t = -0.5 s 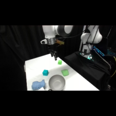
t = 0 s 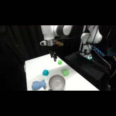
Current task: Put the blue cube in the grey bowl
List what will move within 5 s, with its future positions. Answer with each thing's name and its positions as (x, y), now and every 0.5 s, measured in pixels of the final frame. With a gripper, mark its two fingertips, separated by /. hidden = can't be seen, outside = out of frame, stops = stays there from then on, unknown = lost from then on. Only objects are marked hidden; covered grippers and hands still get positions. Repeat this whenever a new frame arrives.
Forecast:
teal blue cube: (45, 73) (45, 73) (45, 73) (45, 73) (45, 73) (45, 73) (45, 73) (45, 73) (46, 72) (47, 70) (51, 69)
black robot gripper: (55, 61)/(52, 57) (50, 64)/(48, 60) (45, 67)/(45, 62) (42, 71)/(44, 65) (42, 72)/(44, 67) (43, 73)/(45, 68) (44, 75)/(46, 70) (44, 75)/(46, 71) (45, 74)/(46, 70) (47, 72)/(47, 68) (51, 71)/(50, 67)

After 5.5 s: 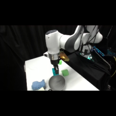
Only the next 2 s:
teal blue cube: (55, 72) (58, 77) (57, 80) (58, 81) (59, 82)
black robot gripper: (57, 74)/(55, 70) (60, 79)/(58, 75) (59, 82)/(57, 78) (60, 81)/(57, 75) (60, 79)/(56, 73)

